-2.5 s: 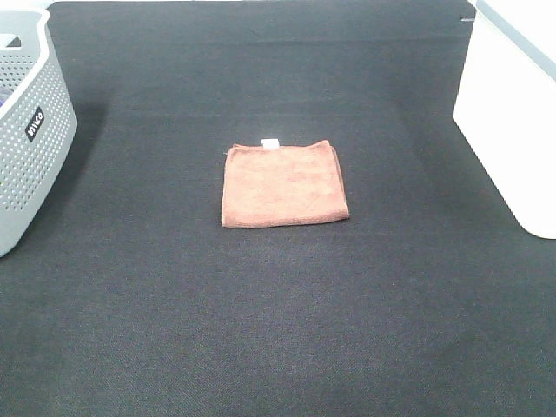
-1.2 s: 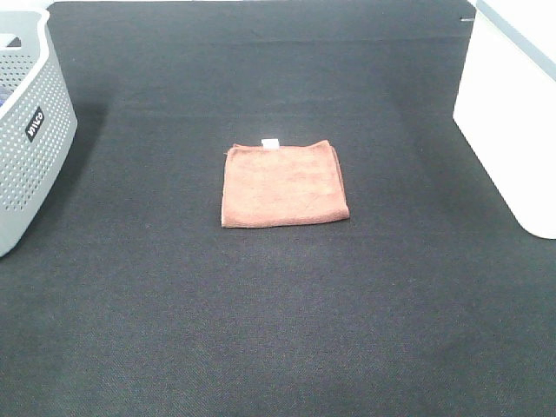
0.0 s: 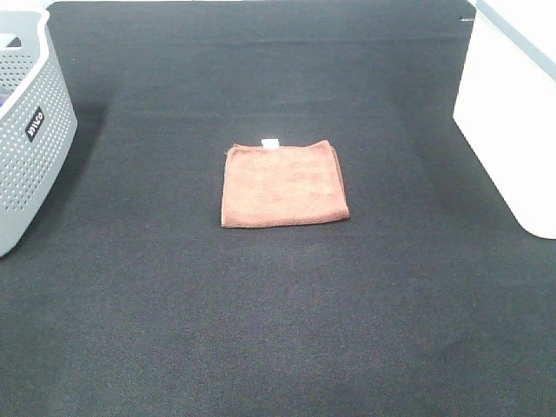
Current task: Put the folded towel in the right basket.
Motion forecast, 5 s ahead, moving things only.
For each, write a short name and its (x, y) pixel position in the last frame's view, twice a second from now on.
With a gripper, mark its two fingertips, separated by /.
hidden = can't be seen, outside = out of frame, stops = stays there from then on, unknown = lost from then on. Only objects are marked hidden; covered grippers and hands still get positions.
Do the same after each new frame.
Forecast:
black robot gripper: outside outside outside outside outside outside (365, 106)/(424, 109) (333, 140)/(384, 148) (310, 155)/(356, 167) (313, 170)/(355, 182) (308, 173)/(342, 180)

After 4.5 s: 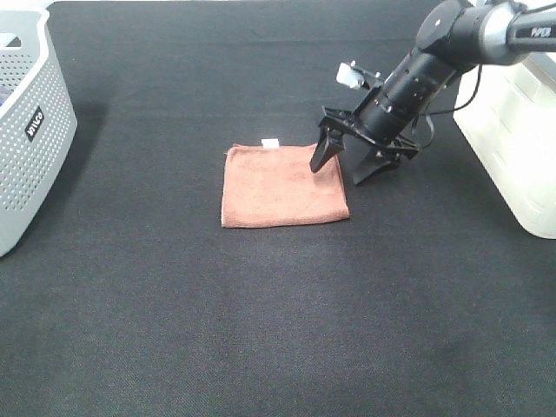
folded orange towel: (284, 185) (284, 185) (281, 184) (311, 147) (364, 88) (427, 32) (495, 16) (546, 37) hidden hidden hidden
black robot gripper: (314, 171)/(355, 183) (309, 173)/(341, 179) (315, 172)/(320, 173) outside outside outside outside outside outside outside outside

